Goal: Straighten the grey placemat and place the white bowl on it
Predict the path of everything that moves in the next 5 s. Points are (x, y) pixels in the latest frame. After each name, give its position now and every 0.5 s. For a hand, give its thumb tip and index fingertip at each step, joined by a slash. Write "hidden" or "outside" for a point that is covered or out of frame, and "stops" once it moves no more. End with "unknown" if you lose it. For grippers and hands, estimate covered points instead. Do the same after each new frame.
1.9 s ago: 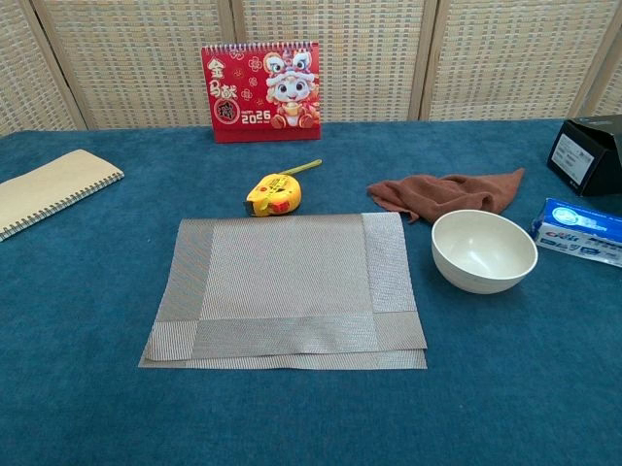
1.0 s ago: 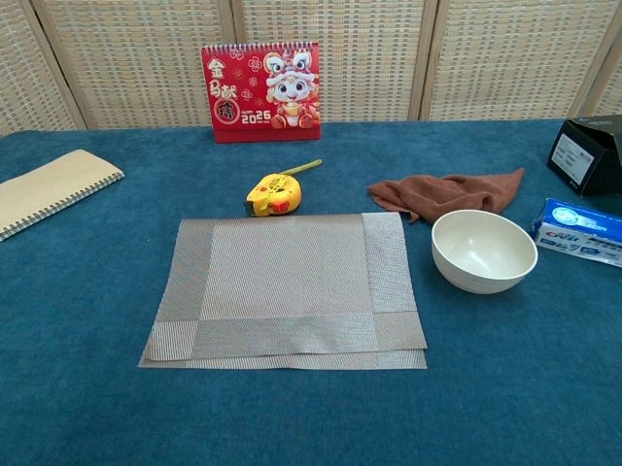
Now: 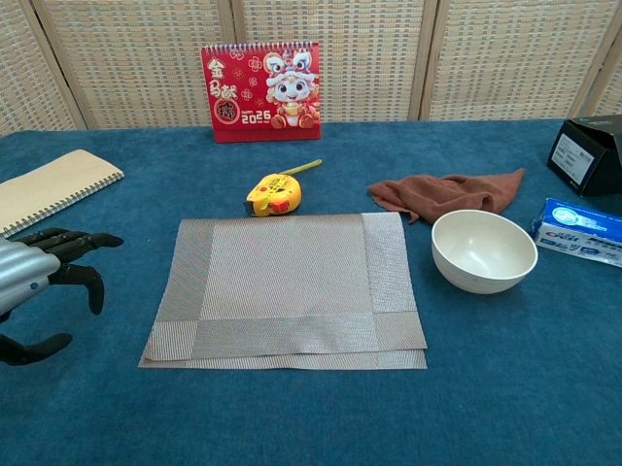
grey placemat: (288, 292) (288, 292) (288, 292) (288, 292) (288, 292) (288, 292) (287, 292) (283, 286) (278, 271) (280, 237) (281, 233)
left robot hand: (69, 338)/(96, 311) (121, 347)/(147, 319) (141, 357)/(163, 334) (152, 356)/(166, 343) (153, 352)/(159, 346) (152, 348)/(156, 344) (161, 297)/(165, 292) (182, 187)/(186, 182) (193, 137)/(197, 131) (190, 97)/(193, 92) (181, 105)/(187, 92)

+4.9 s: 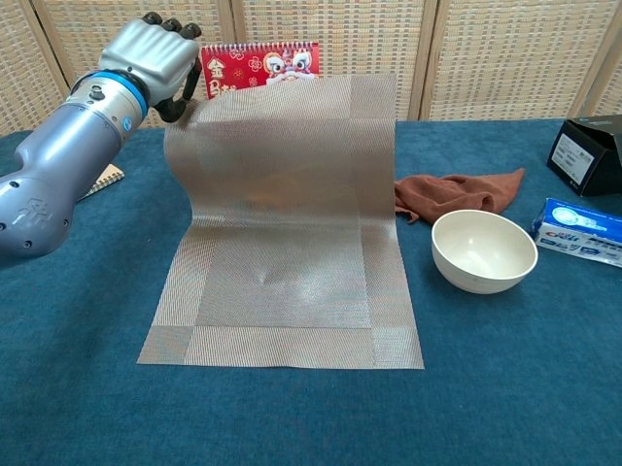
grey placemat: (282, 231) (280, 241) (281, 257) (284, 273) stops
left robot hand: (183, 103)/(187, 98) (172, 115)/(191, 69) (157, 122)/(183, 43) (85, 142)/(107, 40) outside outside outside outside outside outside outside
right robot hand: outside outside outside outside outside outside outside outside (550, 308)/(515, 245) (520, 311)/(502, 269) (507, 300)/(513, 283)

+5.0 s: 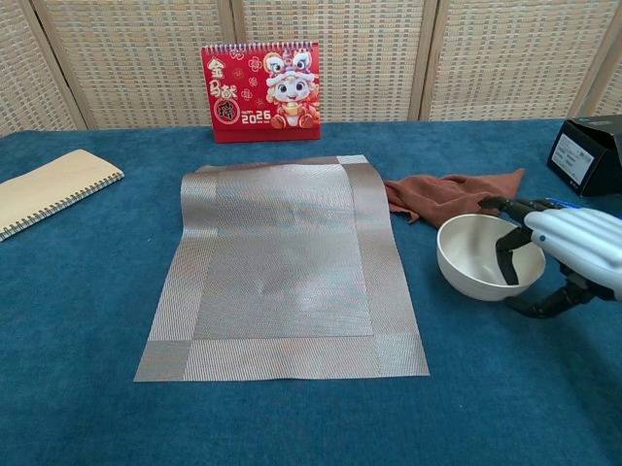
white bowl: (491, 257) (503, 253) (521, 242) (587, 231) (620, 253) hidden hidden hidden hidden hidden hidden
right robot hand: (507, 300)/(513, 283) (515, 301)/(523, 285) (530, 294)/(539, 279) (592, 284)/(596, 269) outside outside outside outside outside (584, 324)/(516, 190) (491, 363)/(431, 242)

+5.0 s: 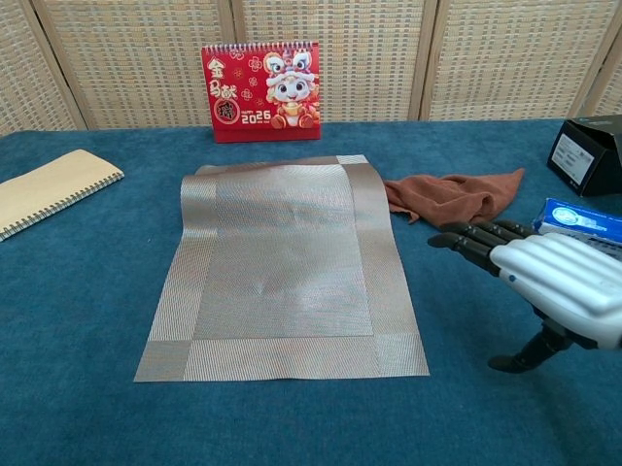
grey placemat: (284, 273) (284, 273) (284, 273) (284, 273) (283, 272) (282, 271) (281, 270) (280, 269) (281, 268) (289, 268) (310, 267)
right robot hand: (491, 363)/(431, 242) (472, 383)/(415, 258) (451, 391)/(399, 267) (431, 388)/(386, 266) (409, 377)/(371, 260) (392, 360)/(359, 266) (373, 350)/(357, 299) (371, 339)/(365, 312) (375, 333)/(373, 316) (392, 317)/(393, 305) (426, 286)/(428, 276)

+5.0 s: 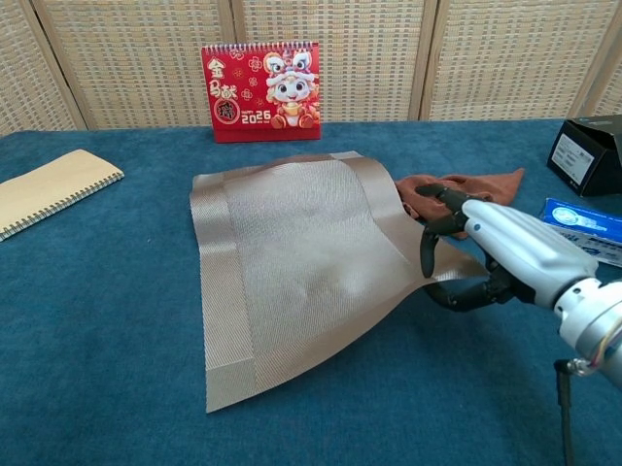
grey placemat: (310, 267) (358, 254) (408, 238) (445, 223) (461, 235) (465, 247) stops
left robot hand: outside outside outside outside outside outside outside (35, 206)/(67, 101) (104, 211)/(143, 119) (181, 223)/(225, 144) (228, 235)/(272, 161)
right robot hand: (426, 286)/(428, 276) (496, 224)/(500, 215) (545, 164)/(549, 152) (579, 128)/(578, 117) (609, 130)/(604, 71) outside outside outside outside outside outside

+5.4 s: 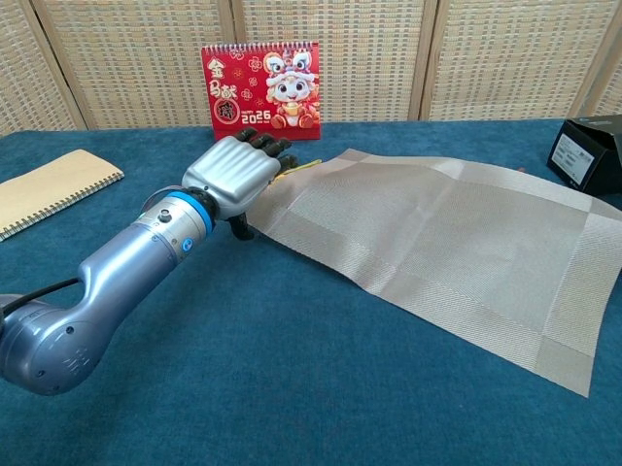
grey placemat: (465, 247) (467, 247) (467, 247) (467, 247) (466, 247) (444, 250) (387, 260) (335, 275) (323, 302) (327, 326) (334, 332)
left robot hand: (252, 235)/(294, 164) (268, 224)/(306, 177) (270, 223)/(282, 207) (271, 221)/(277, 213) (270, 213)/(275, 208) (244, 199)/(250, 194) (188, 196)/(194, 191) (135, 237)/(141, 232) (115, 309)/(122, 304) (109, 371)/(117, 368) (110, 390)/(119, 387)

